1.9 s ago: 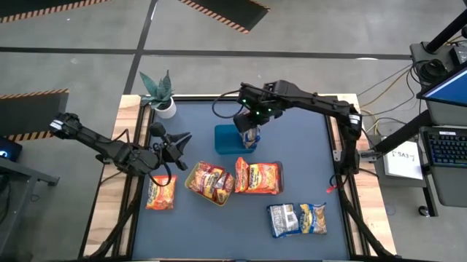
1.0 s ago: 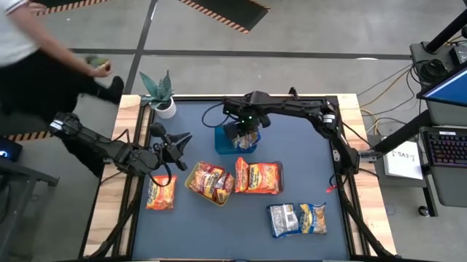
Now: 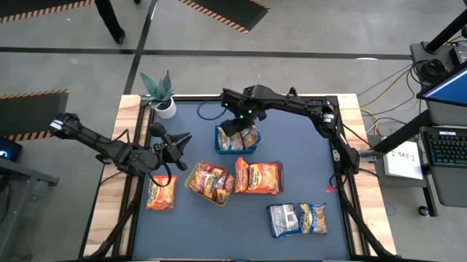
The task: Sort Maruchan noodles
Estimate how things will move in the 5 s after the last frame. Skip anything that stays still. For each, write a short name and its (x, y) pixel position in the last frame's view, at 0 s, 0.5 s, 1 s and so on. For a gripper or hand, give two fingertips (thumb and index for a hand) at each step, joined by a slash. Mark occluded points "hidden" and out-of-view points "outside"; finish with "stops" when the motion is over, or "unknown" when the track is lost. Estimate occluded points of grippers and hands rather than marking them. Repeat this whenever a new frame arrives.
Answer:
robot's left gripper: (190, 133)/(191, 134) (190, 133)/(191, 134) (190, 133)/(191, 134) (190, 133)/(191, 134) (190, 133)/(191, 135) (190, 133)/(191, 135) (198, 145)/(198, 147) (206, 159)/(206, 160) (192, 178)/(193, 179) (170, 201)/(176, 204) (164, 199)/(174, 204)
robot's right gripper: (238, 130)/(240, 129) (225, 122)/(227, 120) (226, 132)/(227, 130) (227, 131)/(228, 129) (234, 132)/(235, 130) (233, 131)/(234, 129) (246, 149)/(246, 148) (265, 141)/(265, 139) (271, 142)/(271, 140) stops

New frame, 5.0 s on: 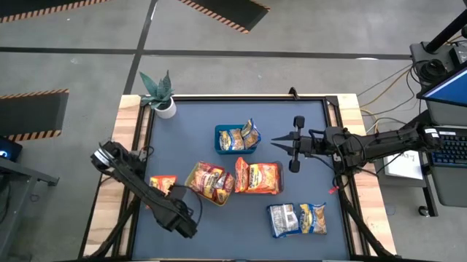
orange Maruchan noodle packet: (161, 192) (161, 192) (162, 193) (173, 202) (192, 215) (196, 215) (196, 217) stops
robot's left gripper: (164, 199)/(174, 204) (166, 198)/(175, 202) (166, 198)/(172, 201) (170, 204)/(170, 205) (198, 231)/(198, 231) (192, 223)/(193, 229) (187, 208)/(187, 212) (183, 209)/(183, 209) (178, 215)/(178, 215) (179, 218)/(179, 218) (178, 220)/(178, 220)
robot's right gripper: (271, 142)/(271, 140) (271, 142)/(271, 140) (271, 142)/(271, 140) (271, 142)/(271, 140) (271, 142)/(271, 140) (271, 142)/(271, 140) (271, 141)/(271, 139) (262, 152)/(262, 150) (244, 187)/(244, 185) (234, 217)/(234, 215) (225, 229)/(226, 228)

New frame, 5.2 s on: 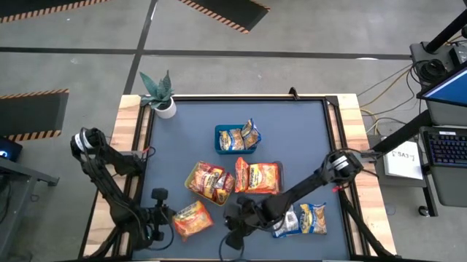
hand on the right: outside outside outside outside outside outside outside outside (101, 41)/(109, 48) (90, 80)/(98, 84) (73, 136)/(79, 138)
robot's left gripper: (176, 213)/(176, 213) (174, 230)/(174, 230) (179, 224)/(179, 224) (179, 224)/(179, 224) (180, 225)/(180, 225) (180, 225)/(180, 225) (180, 225)/(180, 225) (178, 225)/(178, 225) (174, 222)/(174, 222) (174, 215)/(174, 215) (172, 206)/(172, 206)
robot's right gripper: (224, 225)/(225, 223) (223, 219)/(224, 218) (214, 222)/(216, 220) (207, 225)/(214, 218) (198, 226)/(204, 217) (196, 226)/(202, 219) (195, 221)/(198, 215) (195, 221)/(198, 217) (196, 223)/(198, 219) (196, 223)/(197, 221) (207, 215)/(208, 212)

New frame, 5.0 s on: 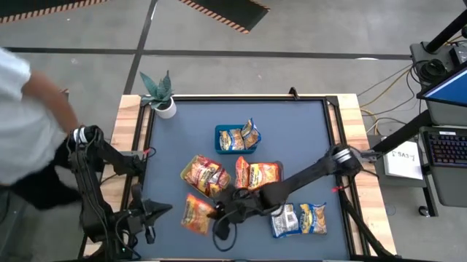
orange Maruchan noodle packet: (198, 215) (245, 169) (267, 166) (264, 171) (263, 175) stops
hand on the right: (73, 136)/(79, 138) (60, 206)/(66, 205) (64, 252)/(74, 249) outside outside outside outside outside outside outside outside
robot's left gripper: (172, 206)/(172, 206) (171, 205)/(171, 205) (171, 205)/(171, 205) (172, 205)/(172, 205) (172, 205)/(172, 205) (173, 204)/(173, 204) (176, 199)/(176, 199) (186, 183)/(186, 183) (193, 173)/(193, 173) (196, 178)/(196, 178) (195, 173)/(195, 173)
robot's right gripper: (207, 215)/(208, 212) (253, 176)/(255, 174) (273, 173)/(276, 172) (267, 179)/(271, 178) (267, 187)/(273, 184) (269, 185)/(275, 181) (262, 181)/(267, 178) (262, 176)/(267, 171) (264, 178)/(267, 172) (281, 228)/(284, 222) (281, 225)/(284, 220)

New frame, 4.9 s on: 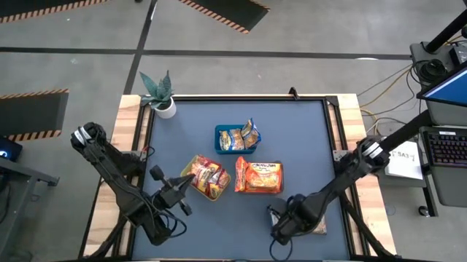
blue and white snack bag: (284, 220) hidden (284, 220) (282, 218) hidden hidden hidden hidden (261, 213) stops
robot's left gripper: (195, 174)/(195, 174) (196, 168)/(196, 168) (197, 166)/(197, 166) (198, 158)/(198, 158) (199, 159)/(199, 159) (204, 169)/(204, 169) (213, 192)/(213, 192) (233, 213)/(233, 215) (244, 222)/(245, 231) (250, 221)/(249, 228) (254, 222)/(252, 228)
robot's right gripper: (284, 226)/(288, 221) (271, 230)/(276, 223) (271, 224)/(279, 218) (270, 221)/(273, 217) (264, 216)/(264, 216) (244, 214)/(244, 214) (272, 212)/(272, 212) (283, 213)/(283, 213) (284, 224)/(284, 224) (282, 227)/(282, 227) (282, 227)/(282, 227)

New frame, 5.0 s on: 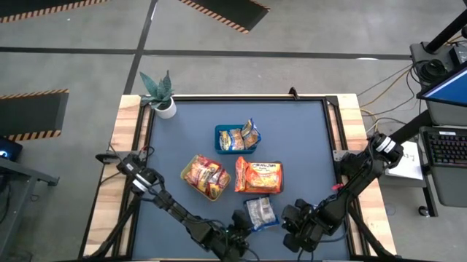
blue and white snack bag: (261, 213) (263, 210) (266, 206) (268, 202) (267, 200) (266, 201) (261, 204) (260, 198) (260, 198) (259, 199) (255, 200)
robot's left gripper: (254, 222)/(252, 228) (258, 219)/(256, 223) (260, 213)/(260, 213) (262, 206)/(262, 206) (262, 204)/(262, 204) (262, 210)/(262, 210) (249, 233)/(249, 233) (240, 210)/(240, 213) (251, 190)/(252, 205) (258, 192)/(259, 204) (258, 200)/(258, 200)
robot's right gripper: (282, 227)/(282, 227) (281, 226)/(281, 226) (279, 234)/(279, 234) (276, 232)/(276, 227) (272, 217)/(273, 205) (271, 211)/(271, 208) (265, 209)/(265, 209) (262, 199)/(261, 199) (261, 200)/(261, 200) (260, 200)/(260, 200) (258, 201)/(258, 194)

